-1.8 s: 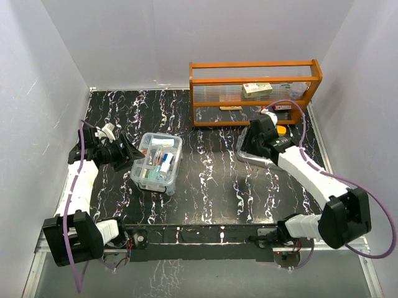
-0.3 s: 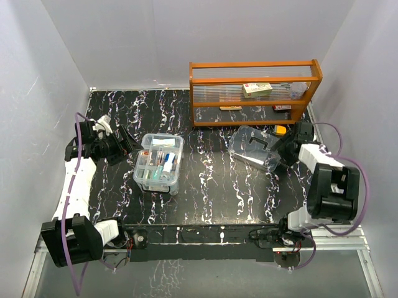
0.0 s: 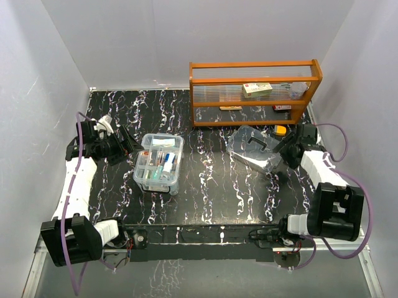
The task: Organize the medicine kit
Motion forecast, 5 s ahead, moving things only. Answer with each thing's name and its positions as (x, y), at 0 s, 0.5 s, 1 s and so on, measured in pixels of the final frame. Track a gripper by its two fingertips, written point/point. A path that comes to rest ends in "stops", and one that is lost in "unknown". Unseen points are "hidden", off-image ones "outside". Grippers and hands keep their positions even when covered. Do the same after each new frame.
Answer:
clear plastic medicine box: (159, 164) (159, 164) (159, 164) (159, 164) (159, 164) (159, 164) (159, 164) (159, 164) (161, 164) (174, 163) (174, 163)
clear lid with black handle: (254, 149) (255, 149) (252, 150) (235, 155) (234, 155) (234, 155) (233, 155) (233, 155) (234, 164) (216, 161) (216, 160)
robot's left gripper: (128, 157)/(143, 148) (129, 158)/(144, 149) (130, 158)/(144, 149) (130, 158)/(145, 150) (130, 157)/(145, 148) (130, 158)/(145, 149) (130, 158)/(145, 149) (131, 158)/(146, 149) (139, 160)/(153, 153) (152, 163)/(164, 157) (147, 161)/(161, 155)
robot's right gripper: (275, 152)/(284, 162) (274, 134)/(286, 143) (267, 137)/(279, 144) (248, 161)/(259, 166) (242, 149)/(260, 153) (240, 151)/(258, 153) (239, 152)/(256, 154) (239, 153)/(252, 155) (242, 163)/(254, 167) (242, 161)/(253, 166) (230, 158)/(246, 162)

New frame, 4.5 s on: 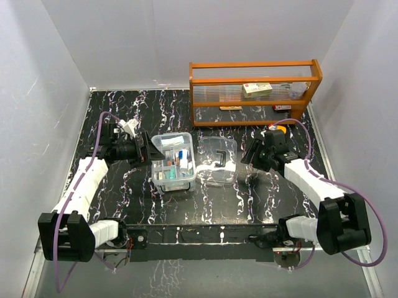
clear lid with black handle: (216, 161) (216, 160) (215, 159) (214, 159) (213, 158) (212, 158) (214, 159) (218, 159) (218, 151) (217, 142) (193, 146)
robot's left gripper: (152, 163)/(165, 157) (146, 161)/(161, 155) (144, 160)/(160, 155) (143, 161)/(159, 155) (142, 162)/(159, 156) (142, 162)/(158, 156) (142, 160)/(158, 154) (141, 159)/(158, 154) (141, 158)/(158, 152) (139, 153)/(156, 146) (131, 146)/(148, 138)
robot's right gripper: (242, 161)/(253, 165) (229, 158)/(246, 161) (224, 159)/(242, 161) (221, 160)/(240, 162) (218, 153)/(236, 155) (218, 154)/(234, 155) (219, 155)/(231, 155) (229, 160)/(241, 162) (230, 154)/(242, 156) (228, 140)/(239, 142) (206, 143)/(218, 145)

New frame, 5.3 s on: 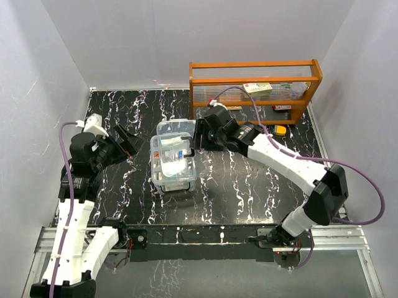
clear lid with black handle: (177, 149) (175, 152) (174, 154) stops
robot's left gripper: (127, 148)/(144, 139) (134, 154)/(151, 146) (141, 161)/(154, 154) (145, 162)/(153, 158) (148, 163)/(154, 160) (151, 163)/(153, 162) (151, 163)/(153, 161) (151, 156)/(153, 155) (151, 158)/(154, 157) (141, 143)/(155, 138) (151, 123)/(166, 124)
robot's right gripper: (192, 146)/(204, 147) (183, 149)/(196, 150) (183, 151)/(196, 152) (178, 150)/(194, 151) (188, 154)/(200, 155) (192, 159)/(198, 159) (190, 156)/(197, 157) (194, 155)/(199, 156) (191, 156)/(196, 156) (189, 149)/(202, 149) (187, 178)/(200, 175)

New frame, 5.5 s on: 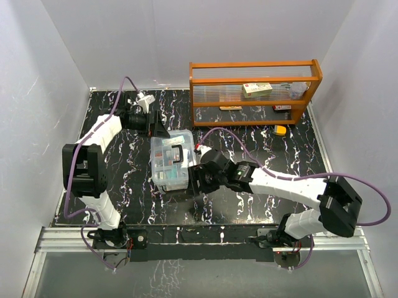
clear plastic medicine box: (174, 163) (177, 161) (183, 164) stops
clear lid with black handle: (173, 157) (177, 156) (183, 158) stops
robot's left gripper: (158, 136)/(170, 136) (157, 143)/(168, 142) (153, 161)/(164, 156) (150, 167)/(162, 160) (139, 156)/(155, 149) (156, 146)/(177, 149) (171, 154)/(192, 162) (171, 155)/(192, 163) (172, 155)/(192, 164) stops
robot's right gripper: (187, 193)/(198, 189) (197, 178)/(209, 177) (213, 164)/(225, 165) (203, 158)/(215, 161) (200, 158)/(213, 162) (208, 155)/(221, 160) (217, 157)/(230, 164) (211, 162)/(224, 169) (208, 163)/(218, 169) (206, 163)/(220, 172) (203, 164)/(215, 172)

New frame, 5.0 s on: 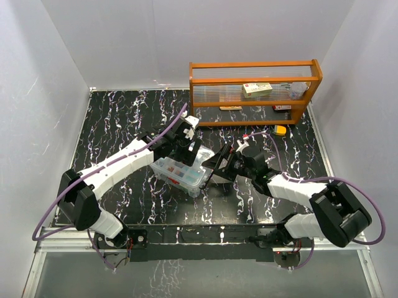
robot's left gripper: (174, 155)/(192, 163) (175, 155)/(192, 163) (175, 155)/(192, 163) (175, 155)/(192, 163) (175, 153)/(194, 162) (180, 148)/(199, 156) (179, 149)/(199, 157) (178, 149)/(198, 157) (178, 148)/(199, 156) (180, 149)/(198, 153) (180, 149)/(198, 153)

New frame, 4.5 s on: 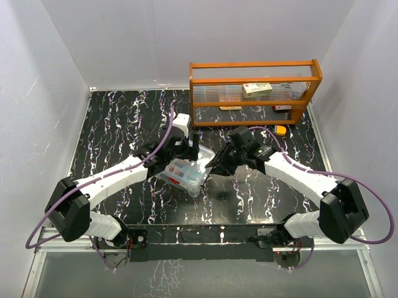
clear plastic medicine box: (182, 165) (182, 165) (182, 166) (182, 166) (182, 166) (182, 166) (182, 167) (183, 172) (182, 176) (182, 175) (185, 172)
clear lid with black handle: (182, 160) (182, 160) (182, 160) (182, 160) (182, 160) (182, 160) (182, 161) (183, 167) (182, 170) (181, 169) (184, 166)
robot's left gripper: (180, 149)/(198, 153) (180, 149)/(198, 153) (180, 150)/(198, 152) (180, 150)/(198, 152) (180, 150)/(198, 152) (180, 150)/(198, 152) (180, 150)/(198, 152) (180, 151)/(199, 154) (180, 156)/(199, 159) (169, 152)/(190, 154) (148, 166)/(167, 165)
robot's right gripper: (206, 167)/(211, 172) (206, 168)/(211, 172) (206, 168)/(210, 172) (204, 169)/(209, 174) (204, 173)/(208, 177) (204, 173)/(208, 177) (200, 161)/(207, 167) (203, 156)/(215, 163) (204, 173)/(219, 179) (201, 177)/(209, 180) (205, 172)/(213, 174)

